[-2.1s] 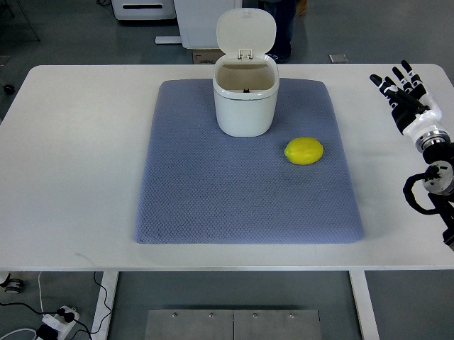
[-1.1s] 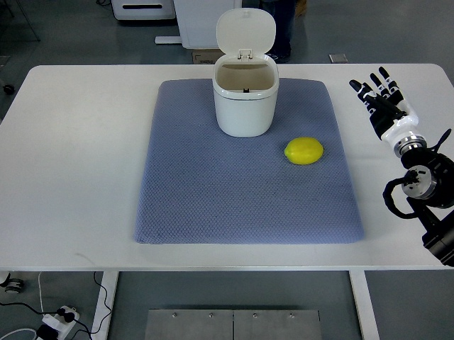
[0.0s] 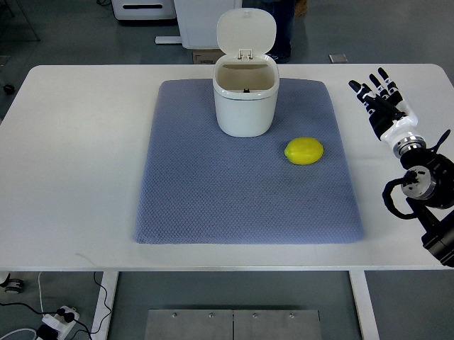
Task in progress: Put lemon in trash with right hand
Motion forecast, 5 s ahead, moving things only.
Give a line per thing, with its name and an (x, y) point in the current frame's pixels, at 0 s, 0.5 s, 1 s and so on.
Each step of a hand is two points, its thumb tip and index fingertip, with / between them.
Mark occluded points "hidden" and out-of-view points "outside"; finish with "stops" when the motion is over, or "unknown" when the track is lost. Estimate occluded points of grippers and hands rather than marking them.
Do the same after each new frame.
black and white robot hand: (350, 82)/(380, 69) (351, 79)/(380, 66) (355, 79)/(385, 63) (361, 79)/(392, 60) (370, 79)/(402, 47) (376, 80)/(404, 38) (375, 88)/(393, 36) (376, 96)/(381, 37) (371, 108)/(357, 46) (351, 124)/(326, 67) (326, 142)/(297, 92)

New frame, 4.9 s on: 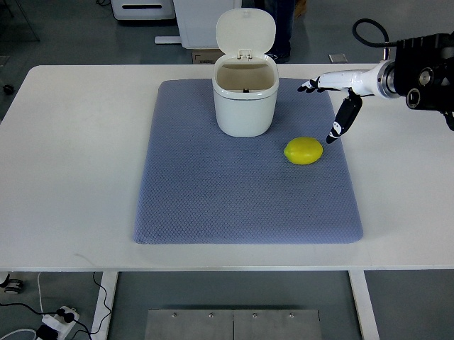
yellow lemon: (304, 151) (304, 151) (304, 151) (304, 151) (304, 151) (304, 151) (304, 151) (303, 151) (304, 147) (316, 124) (316, 93)
black and white robot hand: (328, 141)/(299, 90) (314, 152)/(285, 104) (308, 164)/(282, 125) (308, 168)/(284, 132) (303, 168)/(281, 134) (303, 166)/(282, 135) (304, 166)/(283, 138) (303, 166)/(286, 142) (302, 160)/(288, 139) (314, 137)/(300, 116) (314, 107)/(300, 84)

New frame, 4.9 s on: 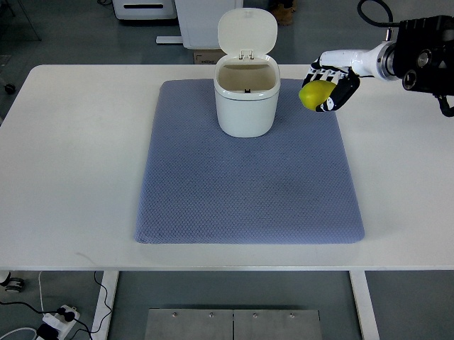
yellow lemon: (319, 96) (297, 81) (276, 66) (258, 54) (262, 46) (261, 60) (257, 58) (257, 59) (254, 76) hidden hidden
black and white robot hand: (317, 109)/(303, 86) (296, 95)/(282, 71) (275, 81)/(262, 56) (256, 70)/(243, 44) (260, 62)/(248, 36) (257, 74)/(247, 50) (253, 72)/(244, 47) (253, 73)/(244, 47) (256, 76)/(244, 46) (254, 74)/(242, 52) (261, 68)/(250, 55)

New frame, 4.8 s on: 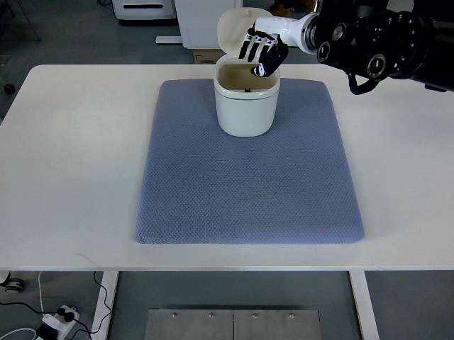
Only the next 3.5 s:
black and white robot hand: (252, 71)/(240, 57) (276, 65)/(264, 52) (297, 57)/(295, 34) (316, 48)/(330, 7) (327, 45)/(352, 3) (335, 50)/(365, 25) (327, 64)/(357, 46) (327, 70)/(358, 49)

